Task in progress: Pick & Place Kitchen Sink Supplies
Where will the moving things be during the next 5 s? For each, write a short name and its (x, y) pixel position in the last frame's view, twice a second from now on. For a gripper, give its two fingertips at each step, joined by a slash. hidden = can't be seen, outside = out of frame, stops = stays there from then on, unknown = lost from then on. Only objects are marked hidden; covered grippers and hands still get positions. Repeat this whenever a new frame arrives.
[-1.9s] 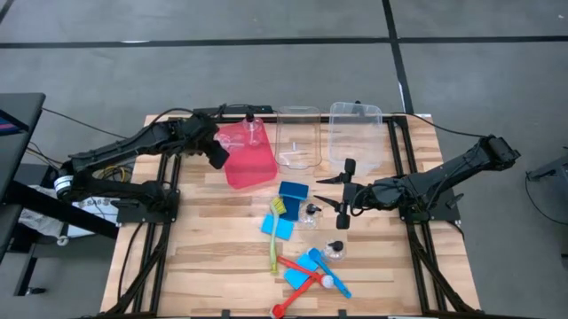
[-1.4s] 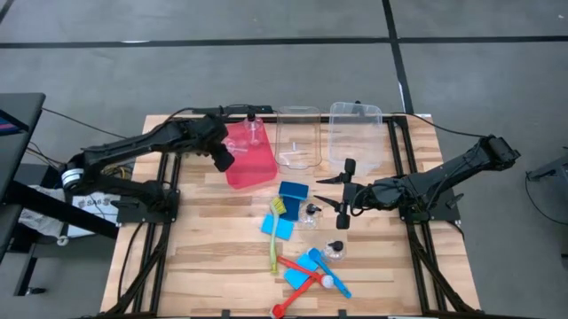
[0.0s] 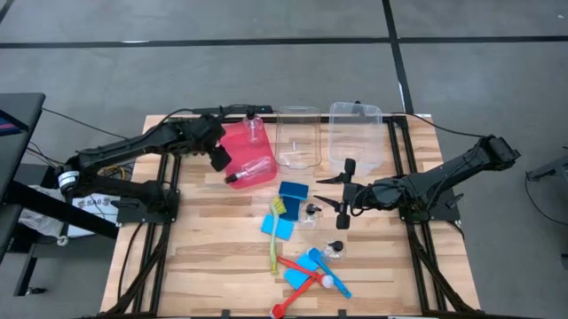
clear soap dispenser bottle: (309, 215) (309, 215) (309, 215) (309, 215) (309, 215) (310, 215) (310, 214) (310, 214) (310, 214) (311, 212) (303, 204)
left gripper: (214, 129)/(224, 154) (227, 149)/(232, 174) (261, 172)/(263, 196) (288, 187)/(289, 209) (305, 195)/(304, 213) (311, 195)/(313, 212) (312, 195)/(315, 212) (315, 196)/(315, 212) (318, 198)/(316, 211) (320, 201)/(317, 208) (313, 194)/(310, 200)

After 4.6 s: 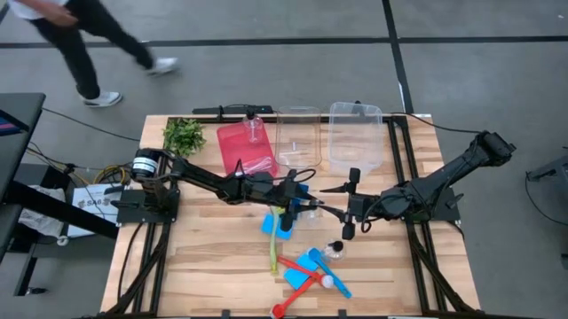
clear soap dispenser bottle: (311, 212) (301, 202) (291, 192) (256, 159) (232, 140) stops
left gripper: (320, 201)/(318, 207) (311, 192)/(308, 198) (301, 183)/(298, 190) (263, 146)/(262, 154) (230, 124)/(234, 129) (232, 121)/(236, 126) (228, 121)/(233, 126) (226, 120)/(236, 126) (225, 118)/(239, 126) (223, 119)/(239, 128) (223, 124)/(236, 135)

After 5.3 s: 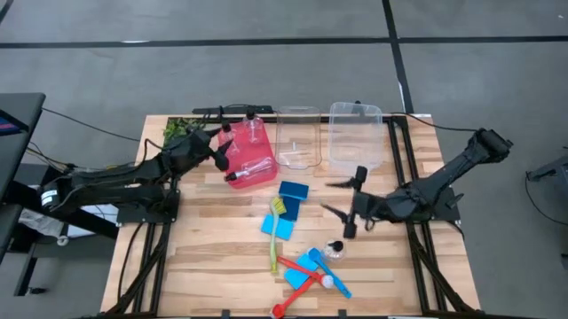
clear soap dispenser bottle: (334, 251) (334, 251) (334, 251) (334, 251) (333, 250) (331, 247) (326, 239) (304, 206) (273, 154) (257, 141) (255, 140)
left gripper: (223, 128)/(233, 139) (241, 175)/(240, 191) (248, 196)/(246, 212) (253, 198)/(251, 214) (257, 199)/(256, 215) (257, 199)/(256, 215) (256, 198)/(254, 214) (251, 193)/(249, 211) stops
right gripper: (325, 184)/(320, 205) (334, 209)/(331, 229) (337, 230)/(338, 249) (336, 234)/(338, 252) (334, 236)/(336, 254) (329, 232)/(330, 249) (324, 229)/(326, 241) (307, 198)/(308, 209) (274, 143)/(274, 153) (254, 129)/(254, 139) (254, 124)/(255, 135)

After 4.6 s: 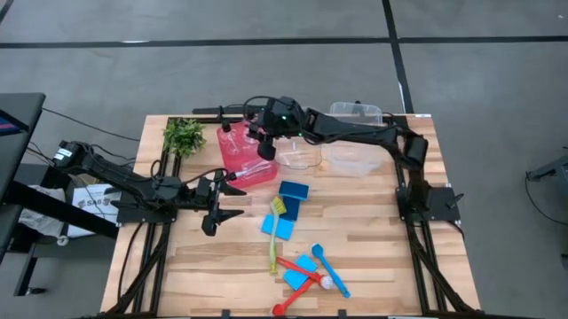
blue scrub sponge: (294, 191) (294, 191) (294, 191) (294, 191) (294, 191) (294, 191) (294, 191) (293, 190) (293, 195) (295, 181) (298, 147)
right gripper: (249, 127)/(249, 136) (255, 123)/(256, 135) (261, 120)/(262, 134) (281, 158)/(282, 173) (299, 197)/(299, 212) (297, 197)/(297, 213) (296, 195)/(297, 212) (295, 194)/(296, 206) (298, 197)/(298, 205) (304, 183)/(304, 189) (310, 151)/(308, 156)

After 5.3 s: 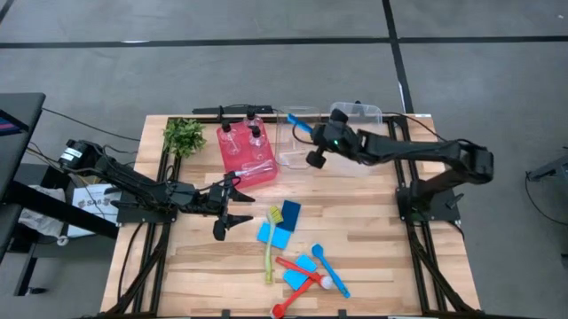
blue scrub sponge: (300, 124) (297, 133) (302, 142) (307, 151) stops
blue scrub sponge: (288, 215) (288, 215) (288, 215) (288, 215) (288, 215) (288, 215) (290, 215) (295, 214) (291, 187) (293, 138) (298, 136)
right gripper: (311, 128)/(308, 133) (304, 134)/(302, 138) (304, 150)/(302, 158) (303, 167)/(302, 178) (296, 201)/(300, 214) (291, 213)/(298, 227) (294, 212)/(300, 223) (300, 212)/(303, 219) (300, 186)/(301, 192) (302, 139)/(301, 145) (304, 132)/(300, 143)

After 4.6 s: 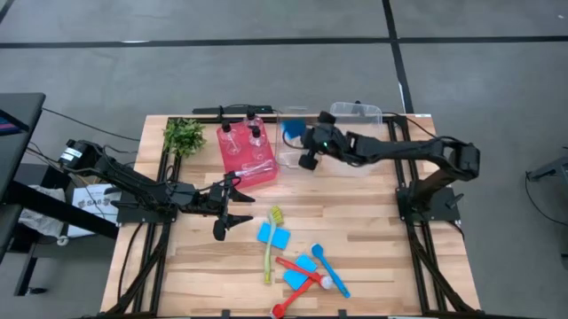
blue scrub sponge: (295, 128) (298, 138) (300, 143) stops
light blue sponge: (273, 236) (273, 236) (273, 236) (273, 236) (273, 236) (273, 235) (273, 233) (275, 231) (281, 232) (290, 237) (296, 244)
yellow-green dish brush: (271, 242) (271, 242) (271, 242) (271, 242) (271, 242) (271, 242) (271, 241) (272, 240) (277, 241) (285, 246) (292, 253)
right gripper: (304, 130)/(302, 136) (304, 133)/(299, 145) (300, 157)/(297, 172) (292, 199)/(296, 214) (283, 223)/(292, 238) (278, 228)/(287, 241) (278, 228)/(285, 238) (280, 228)/(285, 234) (288, 230)/(291, 235) (298, 234)/(301, 240) (306, 240)/(310, 245)

